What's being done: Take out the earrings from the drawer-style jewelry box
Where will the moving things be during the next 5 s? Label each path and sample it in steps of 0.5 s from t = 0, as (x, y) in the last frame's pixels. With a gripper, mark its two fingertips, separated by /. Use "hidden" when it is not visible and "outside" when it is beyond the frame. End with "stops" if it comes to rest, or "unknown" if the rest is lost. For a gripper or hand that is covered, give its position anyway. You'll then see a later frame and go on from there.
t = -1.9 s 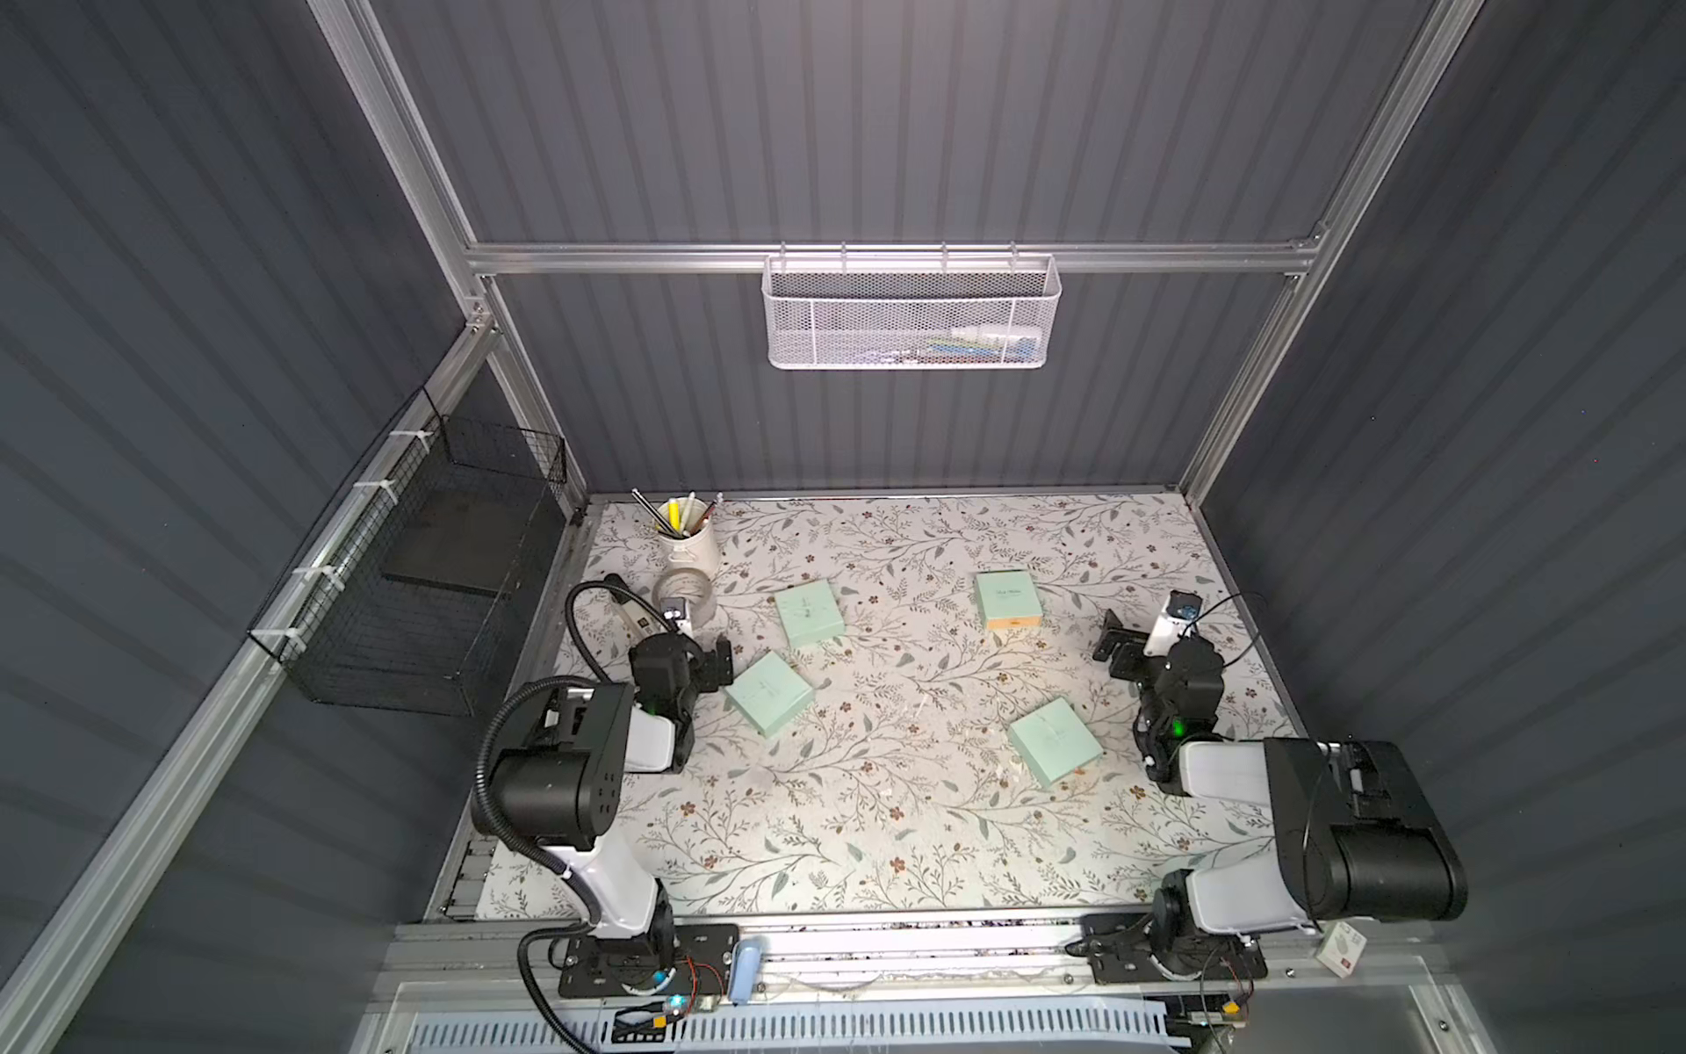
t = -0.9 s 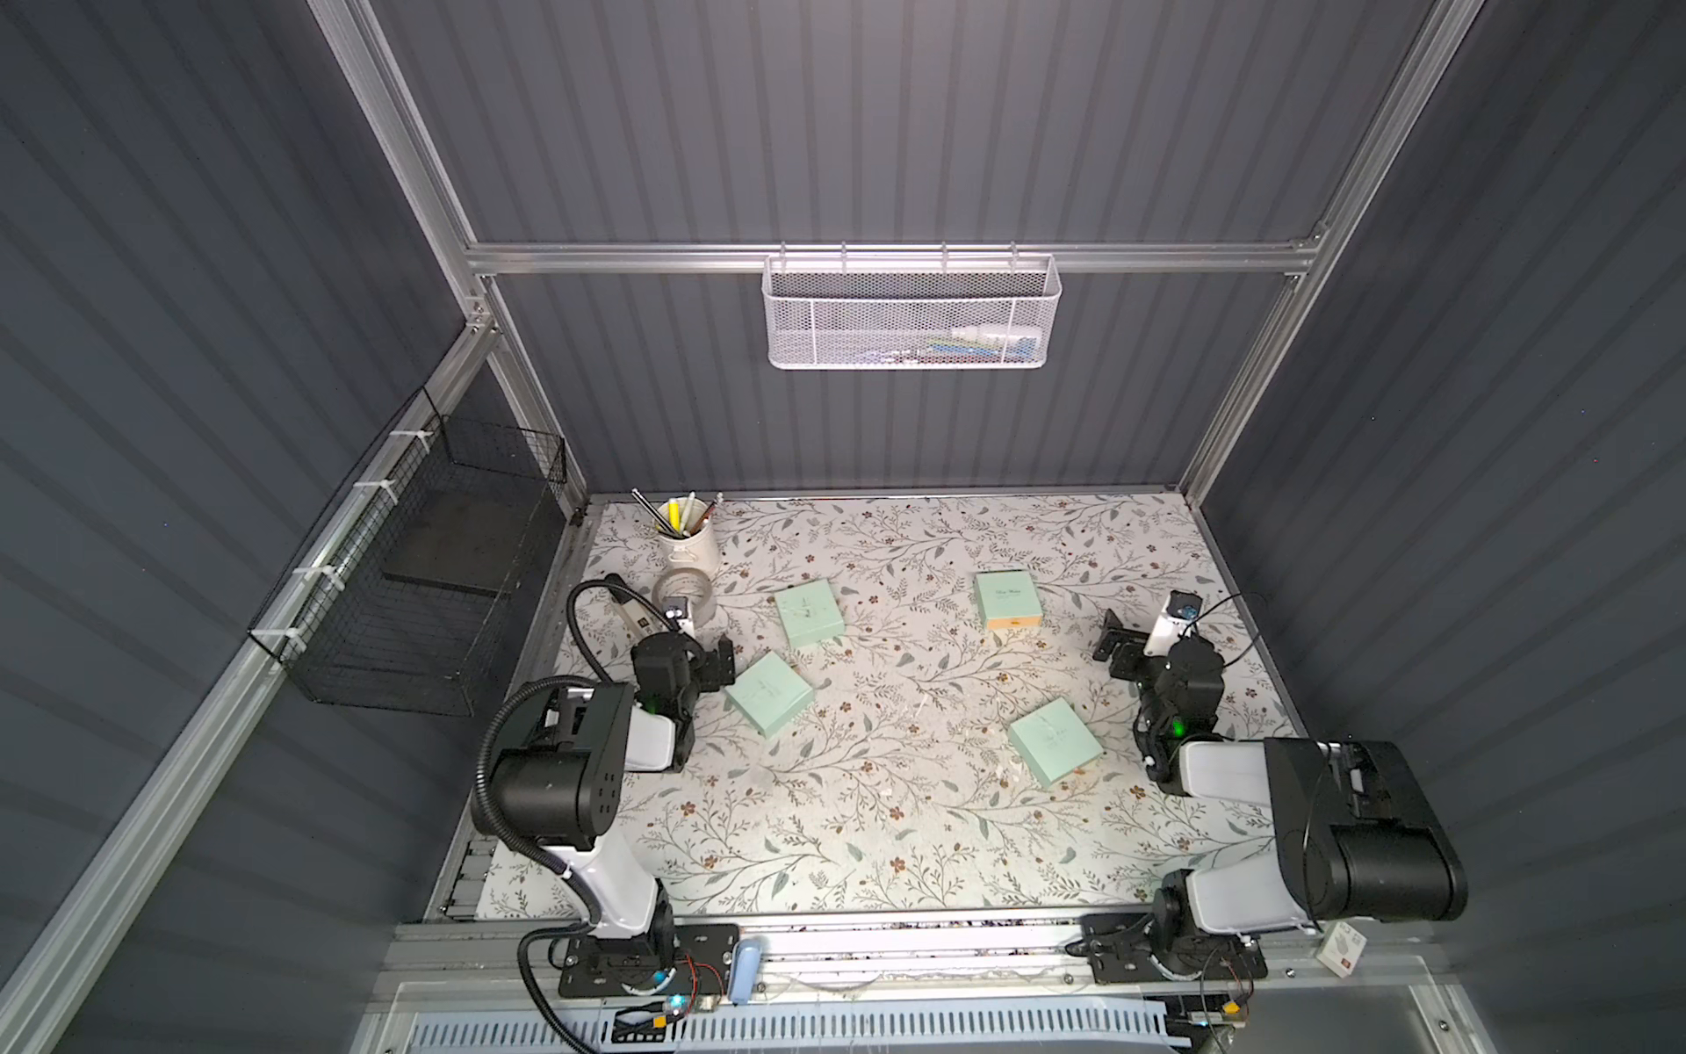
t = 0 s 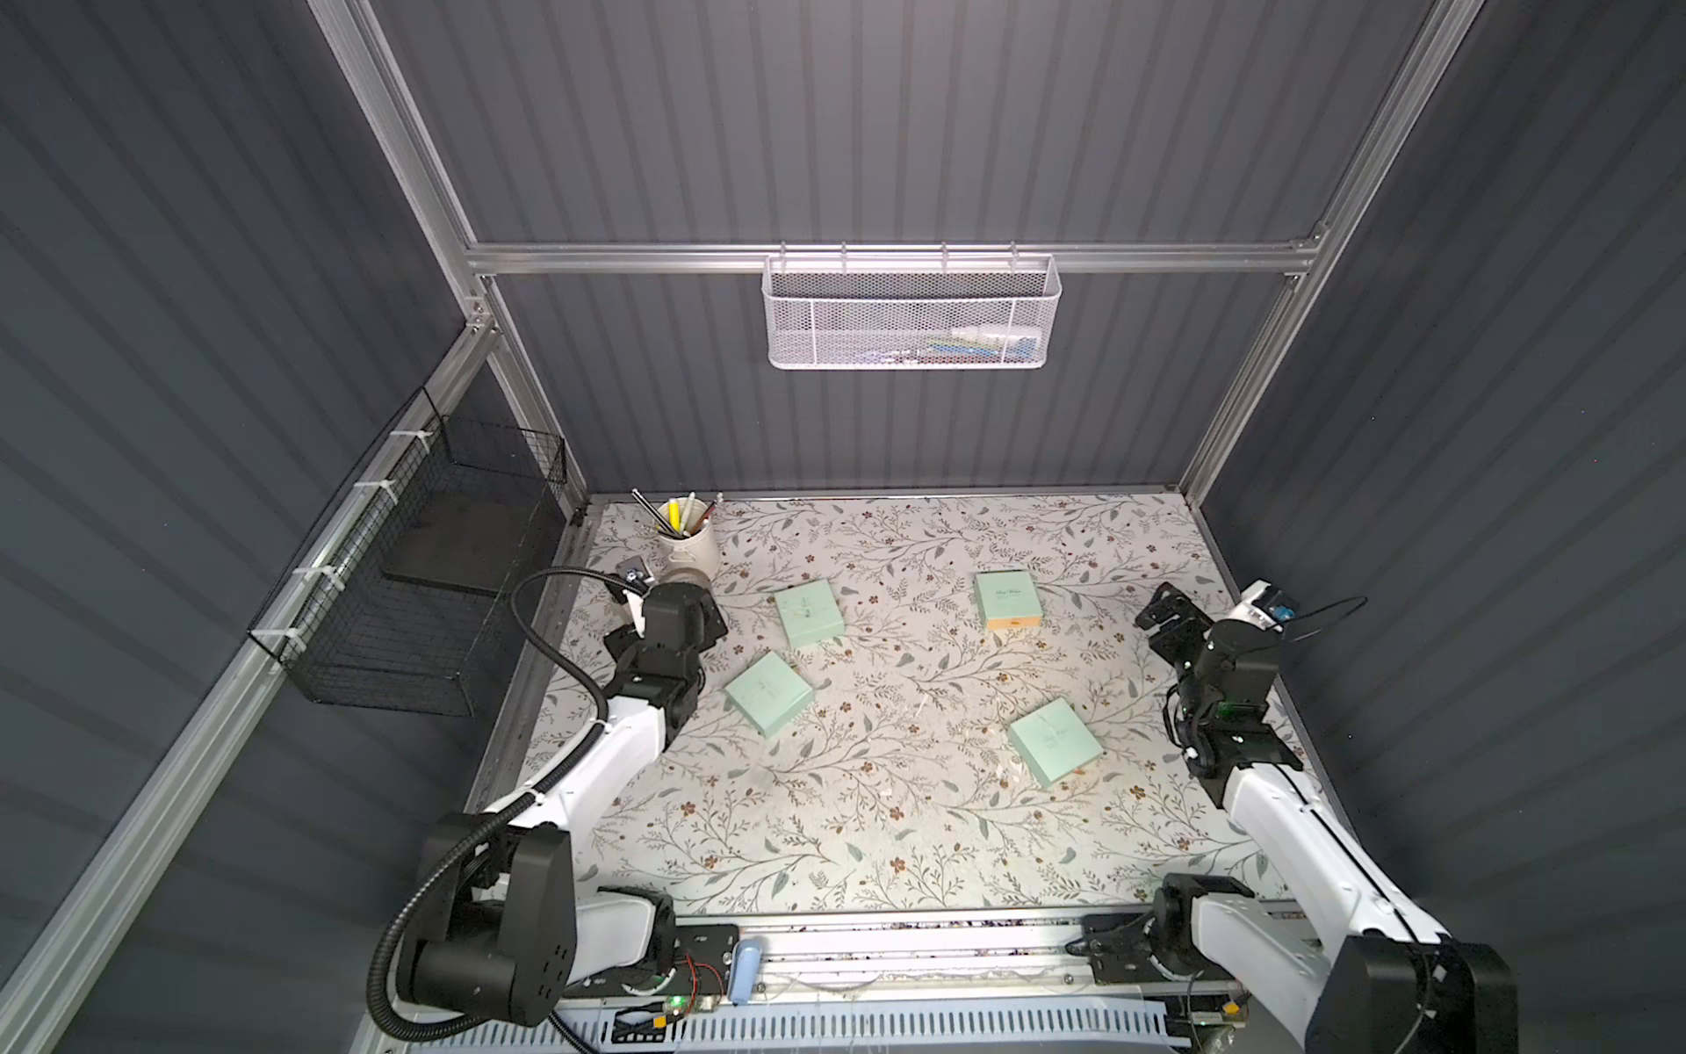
mint green drawer-style jewelry box: (769, 693) (769, 693) (785, 689) (800, 684) (815, 683) (830, 685) (835, 687) (844, 692) (863, 714) stops
left gripper: (722, 617)/(703, 606) (761, 646)/(743, 609) (785, 650)/(770, 614) (810, 654)/(798, 620) (823, 659)/(812, 624) (829, 663)/(818, 629) (836, 675)/(824, 645) (844, 681)/(829, 655) (865, 701)/(849, 677) (861, 685)/(847, 663) (855, 680)/(846, 661)
right gripper: (1138, 622)/(1162, 585) (1088, 643)/(1093, 614) (1056, 652)/(1054, 623) (1024, 661)/(1014, 632) (968, 668)/(960, 646) (895, 676)/(895, 663) (859, 681)/(864, 673) (858, 695)/(861, 687) (876, 726)/(878, 718) (897, 722)/(899, 714) (878, 707)/(880, 699)

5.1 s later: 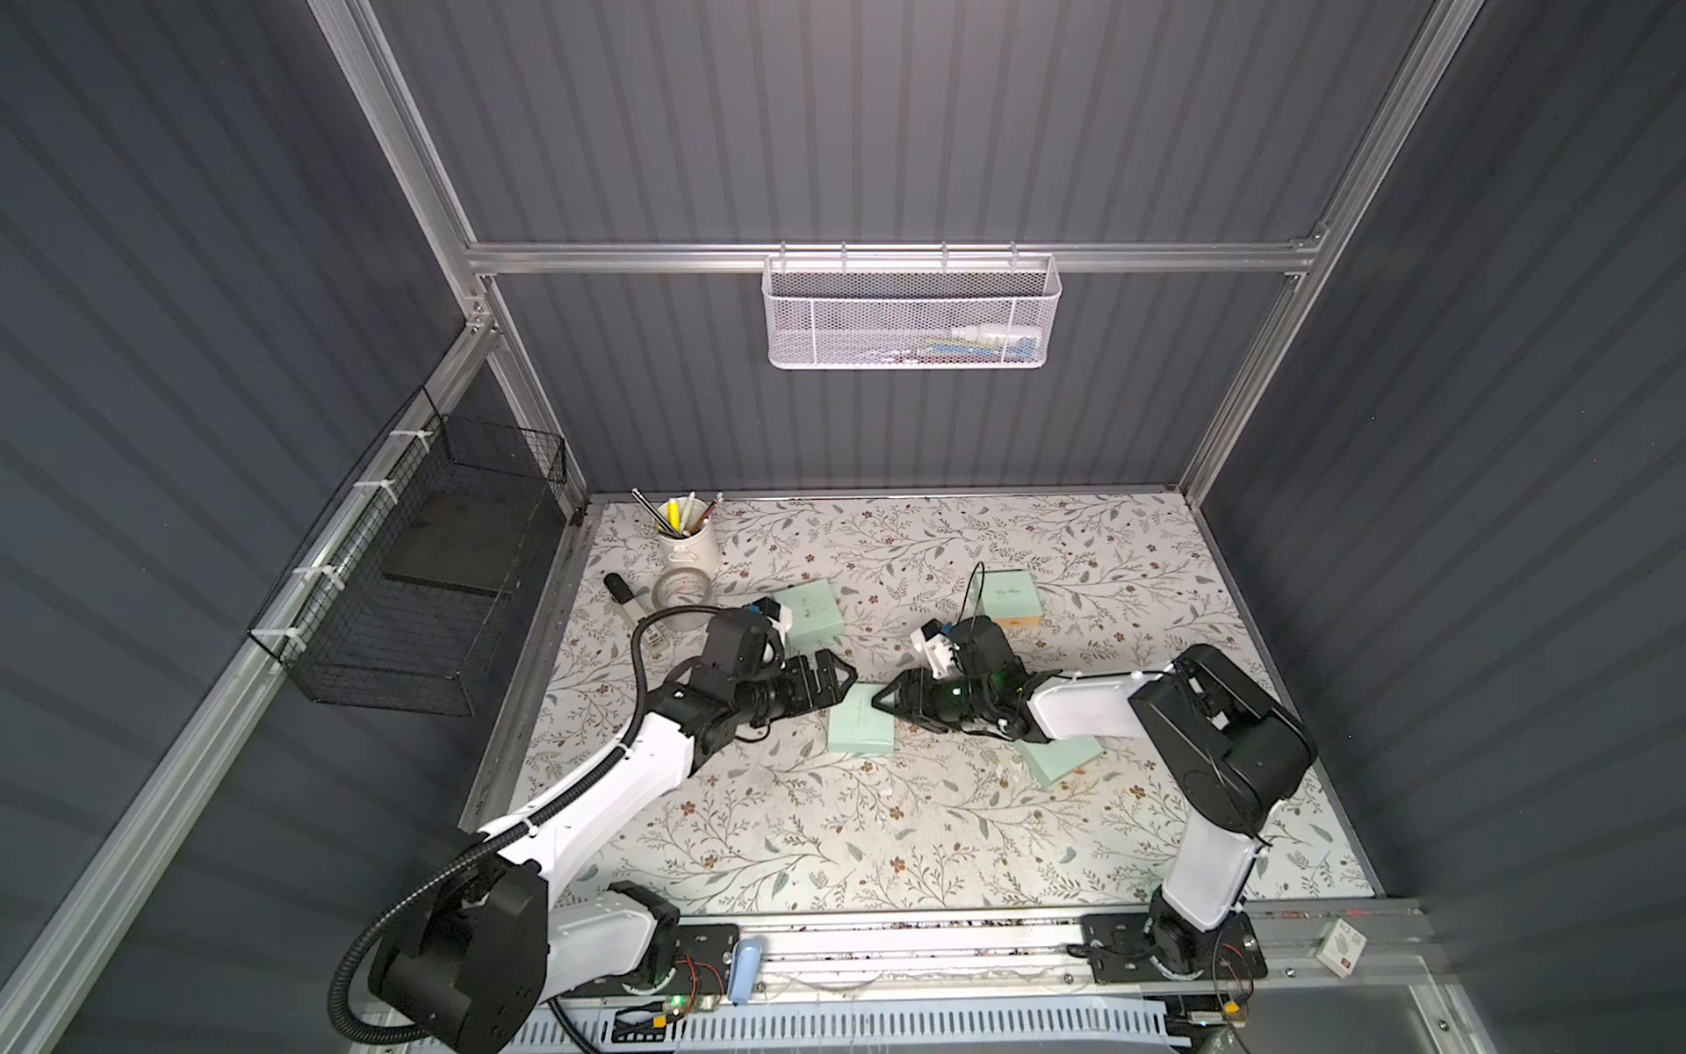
left gripper: (853, 680)/(846, 661) (864, 685)/(853, 667) (860, 696)/(851, 683) (855, 706)/(849, 697) stops
right gripper: (872, 704)/(875, 696) (882, 693)/(885, 685) (889, 708)/(891, 702) (887, 710)/(887, 706) (885, 709)/(885, 706) (888, 711)/(888, 709) (898, 717)/(898, 714) (918, 717)/(918, 714) (927, 717)/(928, 714) (928, 716)/(931, 713) (933, 708)/(935, 700)

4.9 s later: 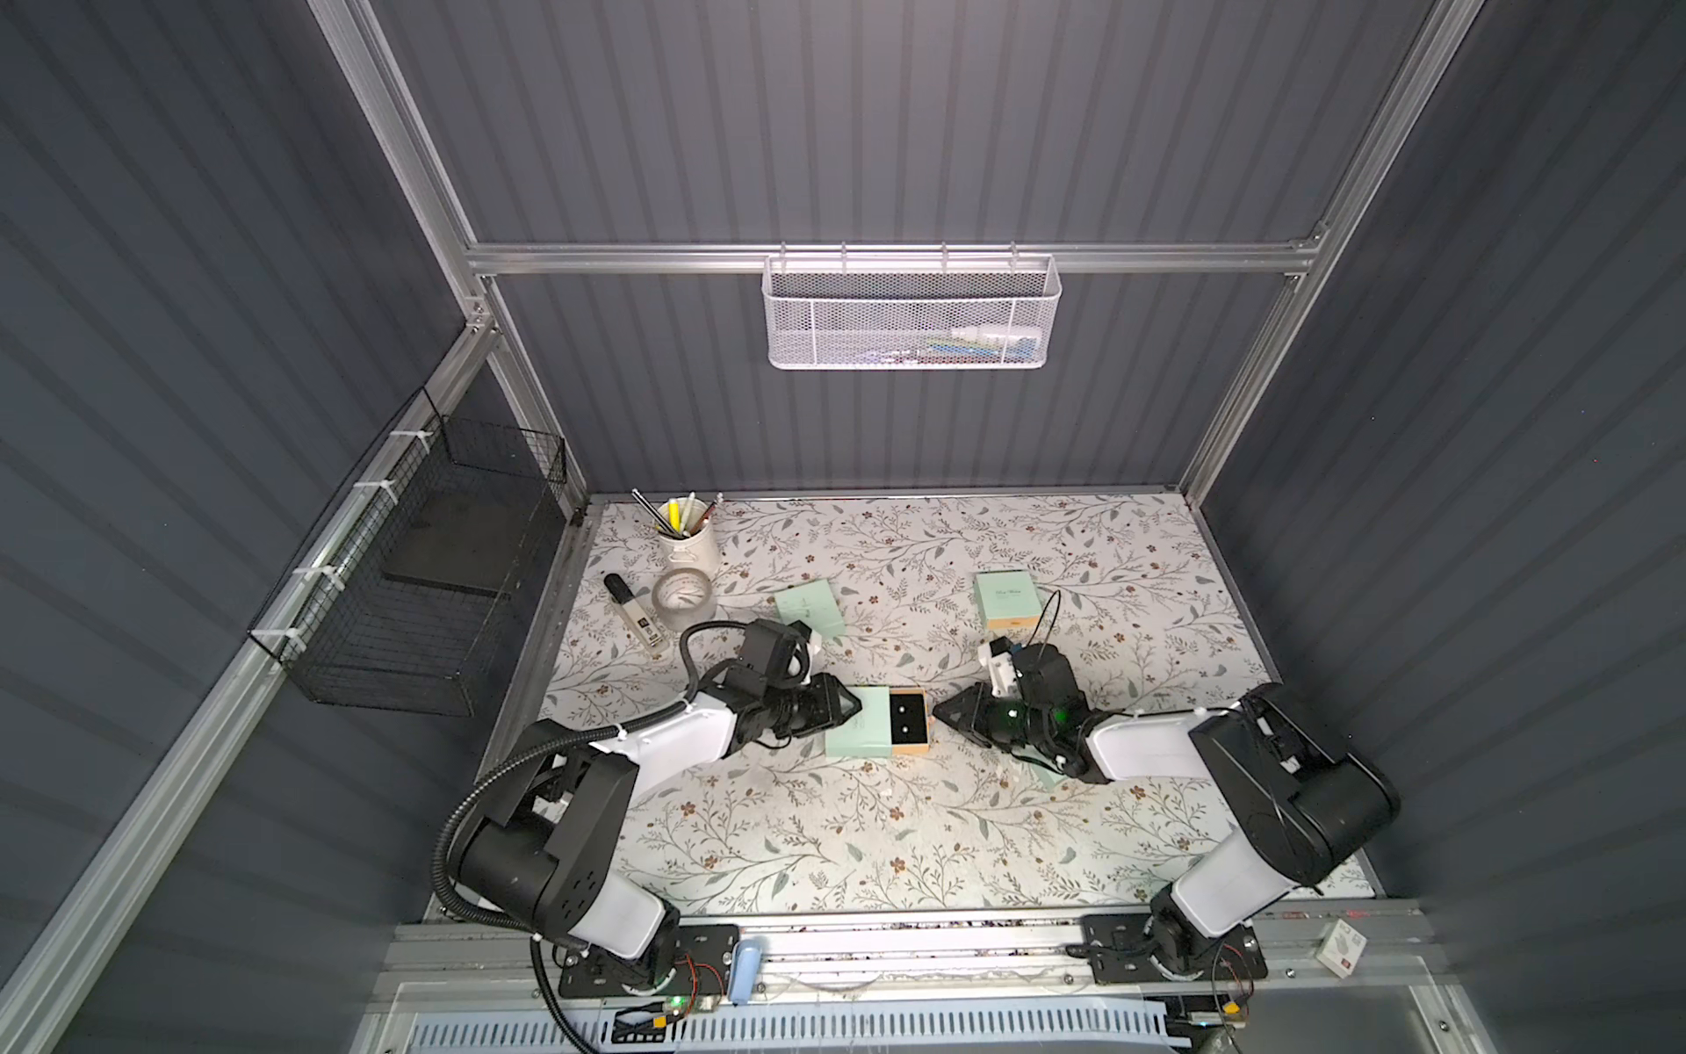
left gripper: (861, 706)/(856, 698) (867, 704)/(859, 693) (846, 685)/(846, 667) (828, 714)/(830, 695) (827, 721)/(829, 705) (827, 722)/(830, 706) (827, 722)/(830, 706) (831, 719)/(831, 706) (837, 719)/(837, 706) stops
right gripper: (933, 714)/(935, 706) (933, 682)/(935, 675) (914, 704)/(914, 693) (901, 712)/(899, 702) (898, 712)/(896, 704) (898, 711)/(896, 704) (896, 709)/(896, 703) (897, 707)/(897, 701) (900, 708)/(900, 703) (908, 692)/(908, 687) (933, 650)/(933, 644)

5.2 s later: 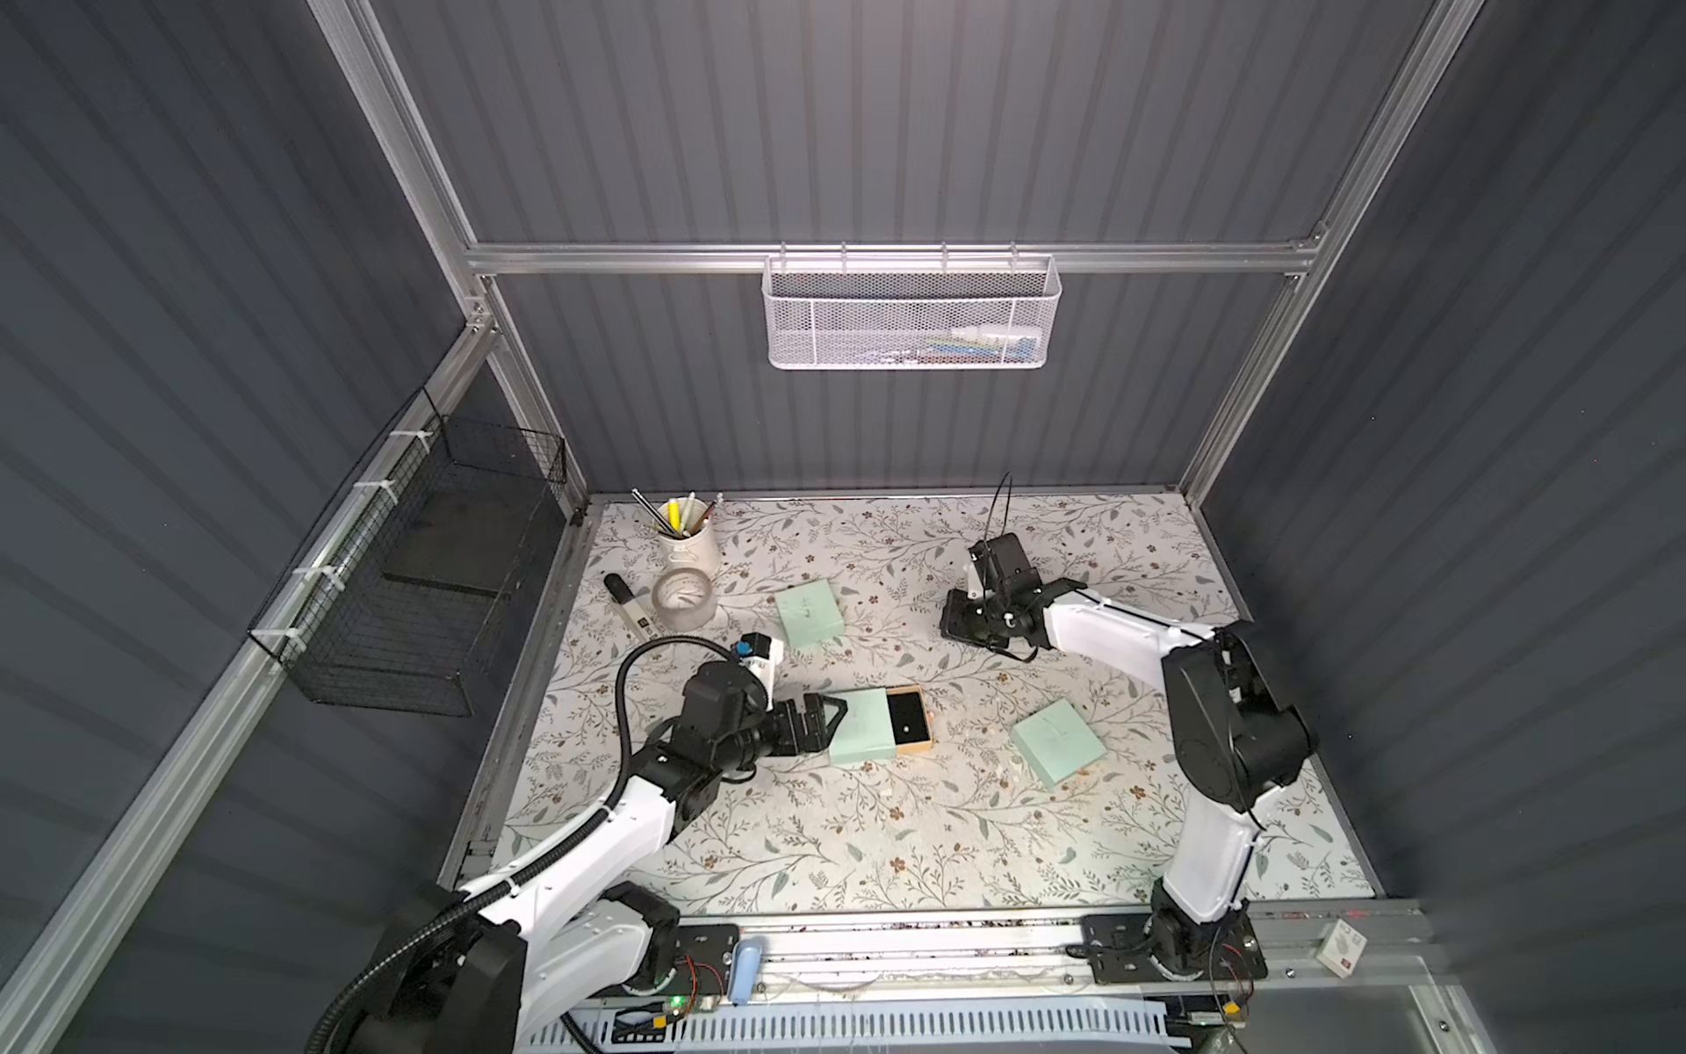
right gripper: (943, 632)/(943, 627) (930, 609)/(930, 603) (927, 611)/(927, 606) (927, 611)/(927, 603) (930, 602)/(930, 594) (933, 593)/(933, 585) (914, 691)/(913, 681) (906, 727)/(904, 717) stops

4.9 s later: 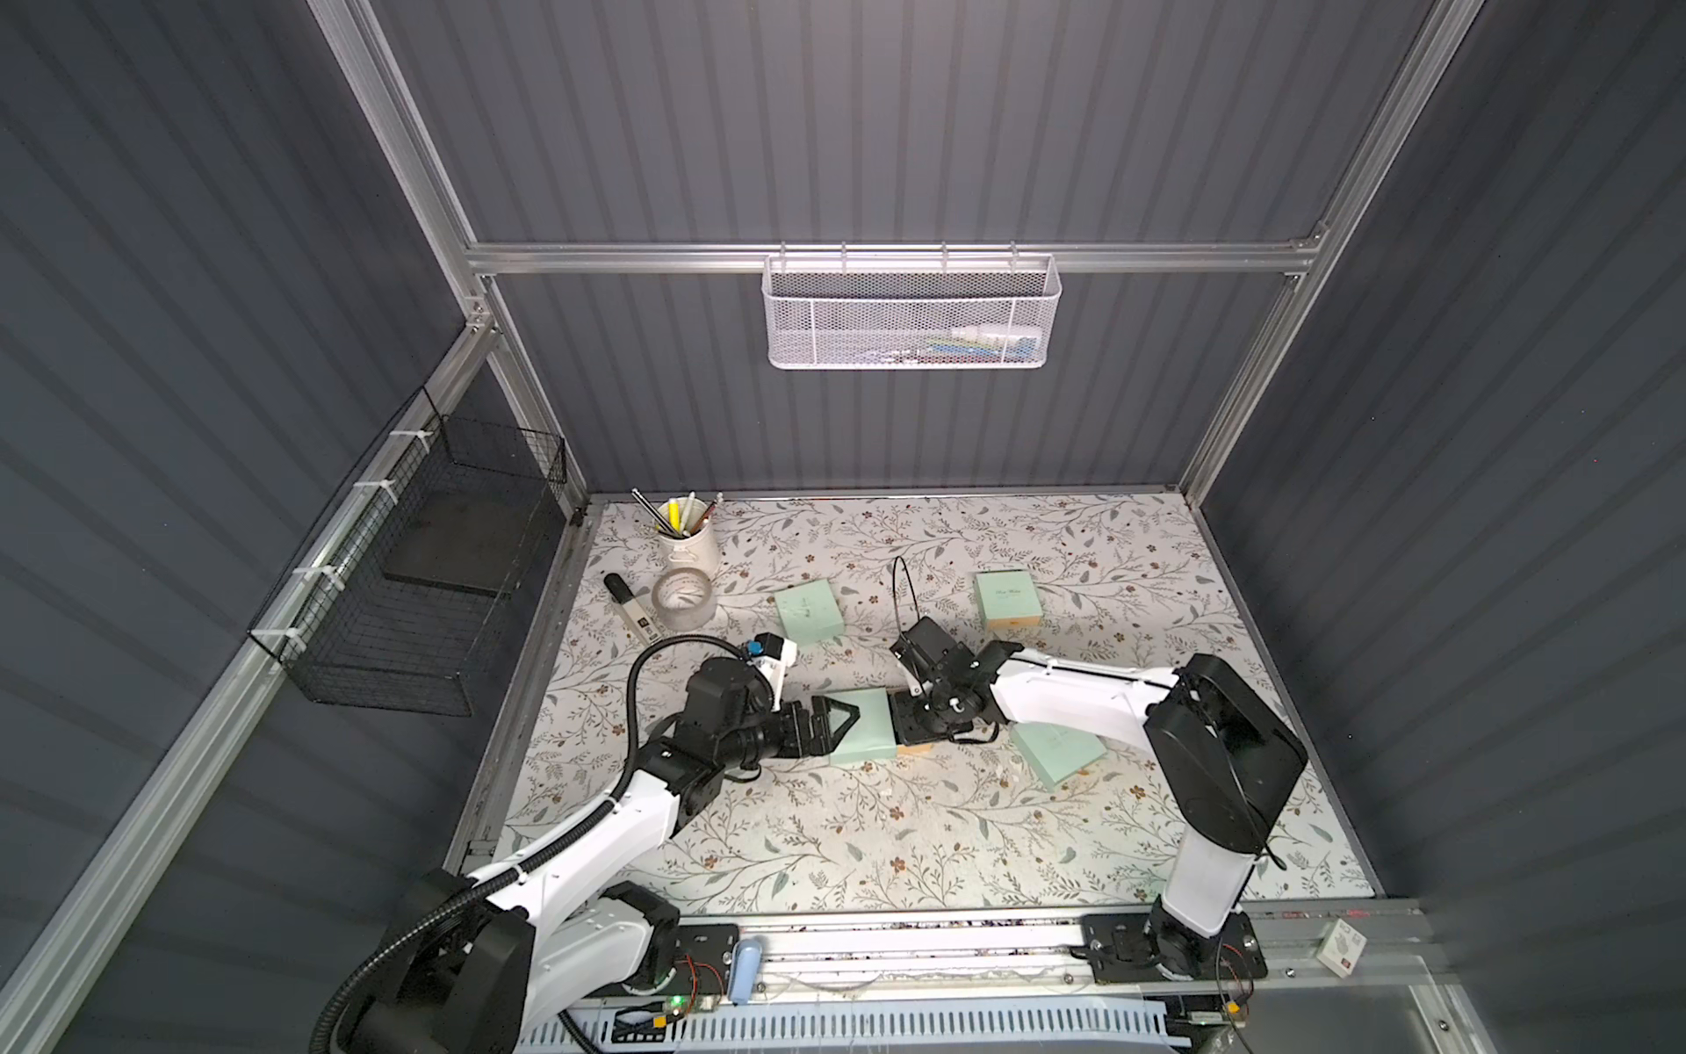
right gripper: (901, 733)/(898, 725) (903, 731)/(900, 723) (903, 732)/(900, 725) (901, 735)/(898, 730) (901, 734)/(898, 729) (901, 731)/(898, 726) (909, 719)/(907, 714) (932, 677)/(932, 671) (936, 642)/(936, 637) stops

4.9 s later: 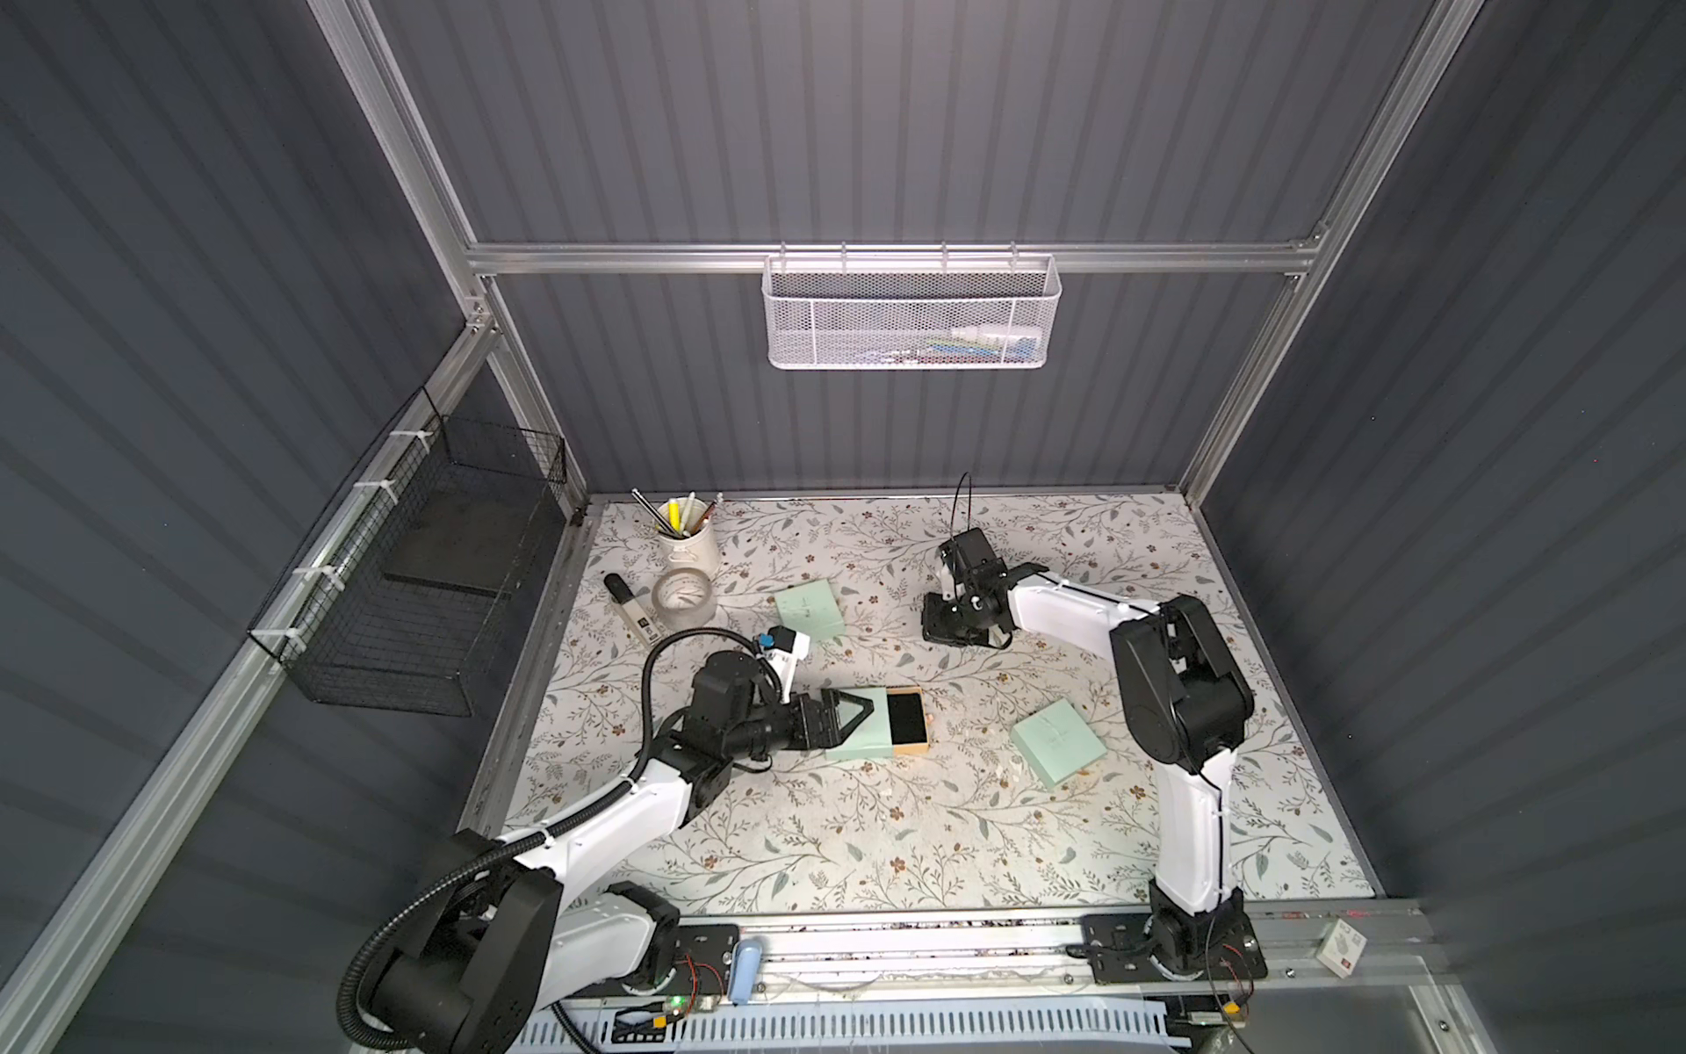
right gripper: (925, 638)/(925, 632) (925, 643)/(925, 638) (925, 643)/(925, 635) (925, 631)/(922, 623) (946, 672)/(946, 661) (901, 722)/(904, 709) (882, 717)/(885, 706) stops

